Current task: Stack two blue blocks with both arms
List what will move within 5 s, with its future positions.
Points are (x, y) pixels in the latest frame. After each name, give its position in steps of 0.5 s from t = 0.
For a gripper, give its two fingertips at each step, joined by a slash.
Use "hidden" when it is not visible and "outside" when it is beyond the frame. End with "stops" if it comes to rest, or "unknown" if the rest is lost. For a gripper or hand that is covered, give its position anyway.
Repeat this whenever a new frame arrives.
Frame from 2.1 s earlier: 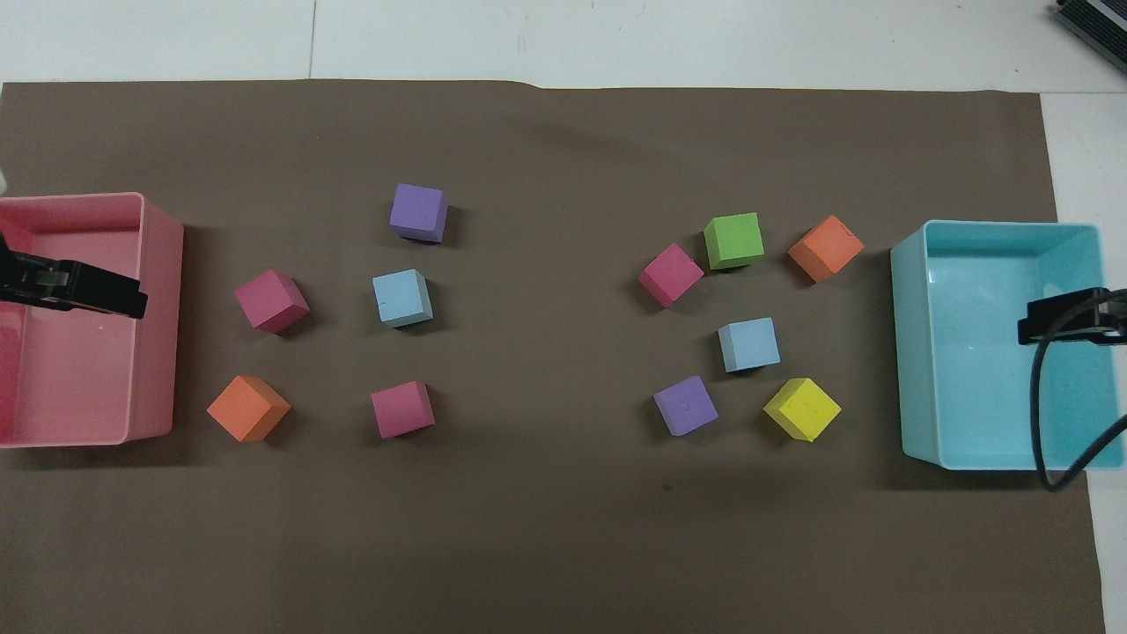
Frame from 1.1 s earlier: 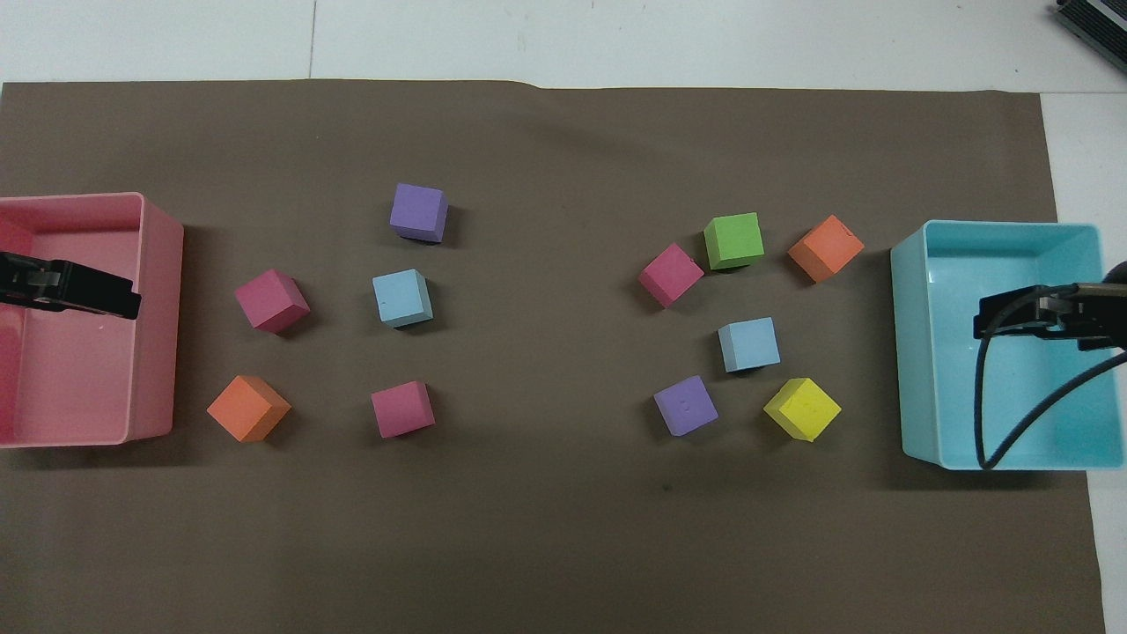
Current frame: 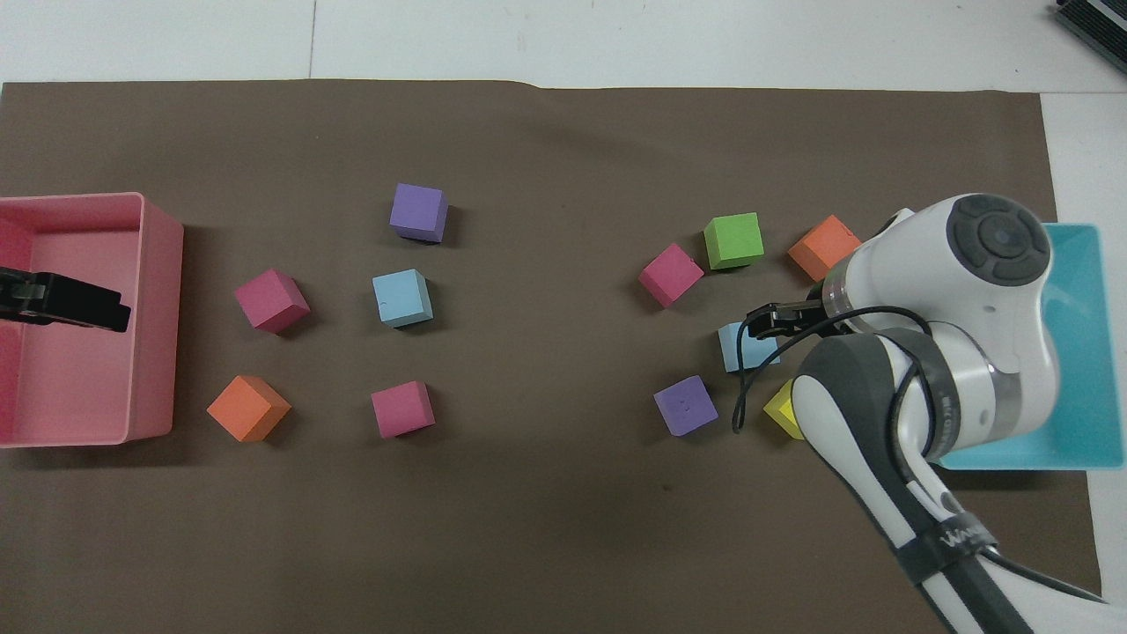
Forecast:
light blue block: (748, 345) (748, 345) (748, 345) (748, 345) (749, 342) (752, 324) (742, 295) (645, 301) hidden hidden hidden
robot's left gripper: (114, 316)/(9, 307) (114, 315)/(8, 306) (114, 310)/(8, 300) (114, 307)/(8, 297) (114, 304)/(8, 295) (114, 303)/(8, 293) (113, 296)/(7, 287) (118, 297)/(12, 288) (155, 291)/(56, 281) (288, 275)/(203, 272) (374, 274)/(302, 279)
robot's right gripper: (831, 326)/(762, 329) (794, 337)/(731, 342) (780, 346)/(720, 351) (779, 352)/(719, 357) (766, 357)/(729, 357) (775, 340)/(737, 340) (776, 309)/(735, 313) (654, 322)/(615, 326) (583, 334)/(546, 337) (556, 341)/(520, 342) (559, 348)/(523, 349)

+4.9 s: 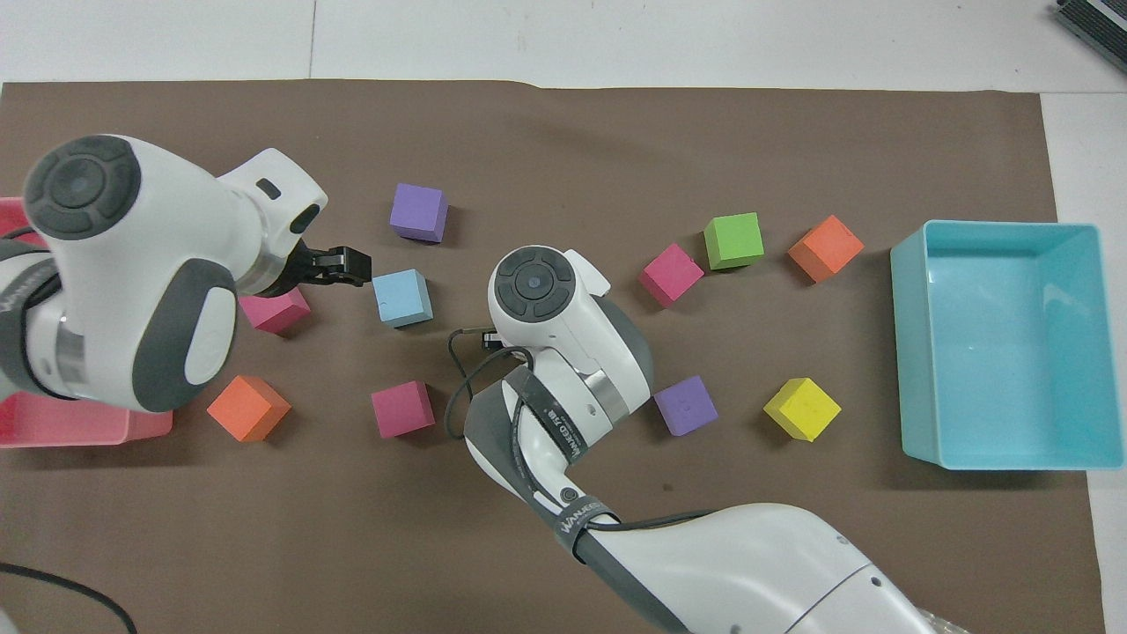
light blue block: (402, 298) (402, 298) (402, 298) (402, 298) (405, 298) (405, 296) (402, 285) (415, 283) (470, 303) hidden hidden
robot's left gripper: (351, 273)/(277, 277) (404, 283)/(338, 292) (414, 279)/(350, 289) (436, 290)/(375, 299) (435, 292)/(376, 303) (424, 292)/(387, 299) (418, 279)/(380, 287) (428, 274)/(386, 277) (505, 310)/(463, 311) (554, 335)/(514, 337) (562, 340)/(522, 342)
robot's right gripper: (558, 346)/(522, 347) (562, 352)/(526, 353) (582, 335)/(520, 334) (616, 301)/(547, 288) (637, 289)/(575, 276) (611, 308)/(575, 300) (593, 321)/(592, 321) (585, 327)/(585, 327) (595, 325)/(594, 325) stops

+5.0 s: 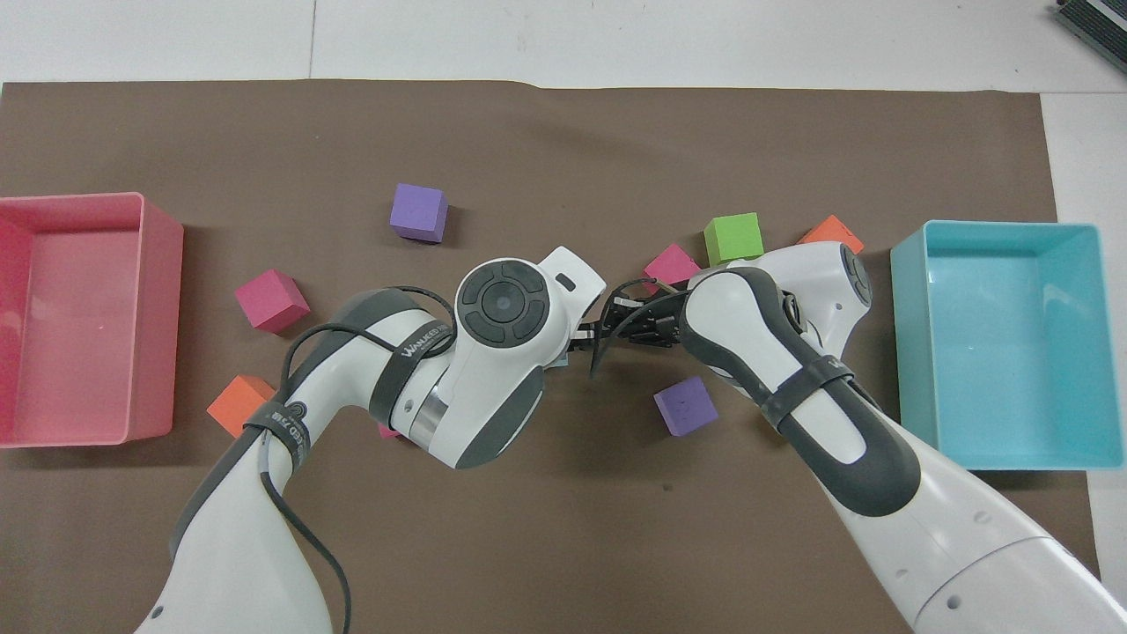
robot's left gripper: (562, 340)/(522, 343) (562, 340)/(523, 342) (560, 339)/(521, 341) (560, 334)/(520, 336) (560, 334)/(520, 336) (571, 334)/(510, 338) (574, 326)/(507, 330) (521, 311)/(446, 317) (356, 268)/(273, 267) (249, 281)/(157, 271) (192, 296)/(98, 291)
robot's right gripper: (596, 330)/(595, 330) (596, 330)/(595, 330) (595, 330)/(595, 330) (595, 332)/(595, 331) (595, 332)/(595, 331) (595, 332)/(595, 331) (595, 332)/(595, 331) (594, 330)/(594, 330) (615, 322)/(607, 318) (697, 316)/(651, 303) (809, 297)/(739, 296)

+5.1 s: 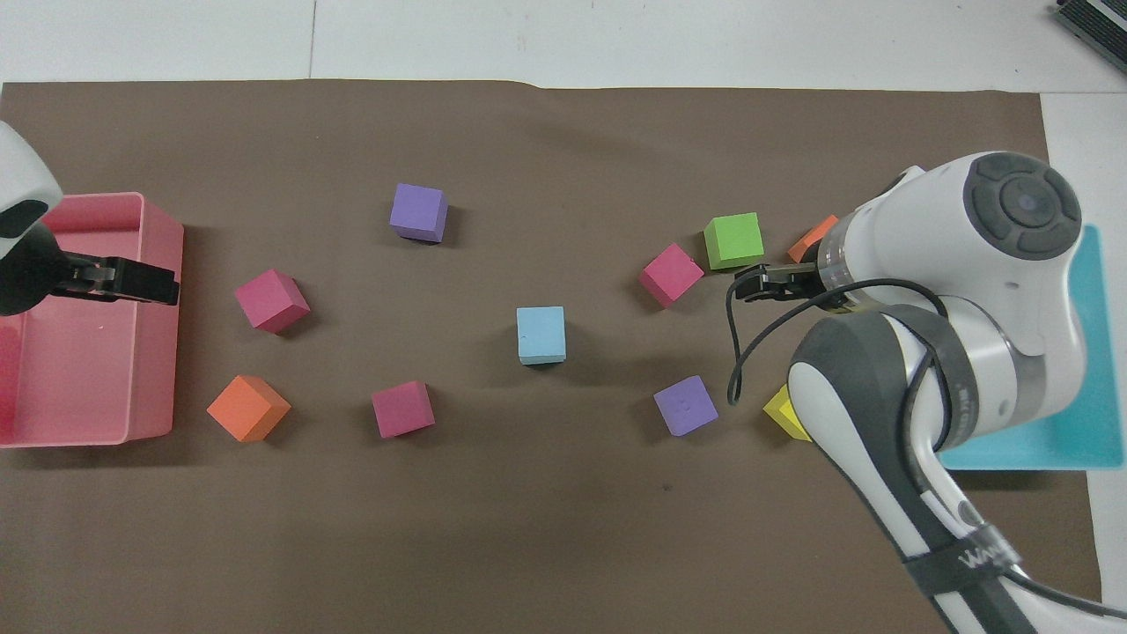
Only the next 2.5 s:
robot's right gripper: (827, 290)/(753, 291) (931, 273)/(840, 270) (1091, 290)/(985, 272) outside/(1084, 304) outside/(1040, 320) outside/(1028, 325)

